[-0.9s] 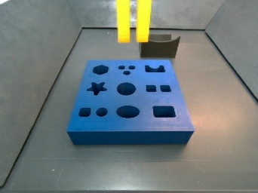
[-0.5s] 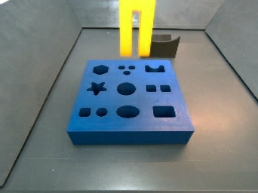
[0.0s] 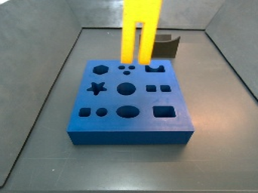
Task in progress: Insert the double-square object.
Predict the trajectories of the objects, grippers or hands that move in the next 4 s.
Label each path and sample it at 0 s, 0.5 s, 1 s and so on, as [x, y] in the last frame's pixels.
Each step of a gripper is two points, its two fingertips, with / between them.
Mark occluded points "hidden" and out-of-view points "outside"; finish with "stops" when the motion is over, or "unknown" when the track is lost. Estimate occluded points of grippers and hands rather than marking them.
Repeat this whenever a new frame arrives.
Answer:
yellow double-square peg: [140, 15] [150, 17] [162, 22] [172, 29] [172, 43] [169, 53] [167, 55] [168, 61] [168, 68]
gripper: outside outside outside [189, 5]/[164, 4] [193, 18]/[170, 18] [180, 39]/[159, 39] [179, 38]/[159, 37] [181, 43]/[160, 42] [178, 63]/[160, 62]

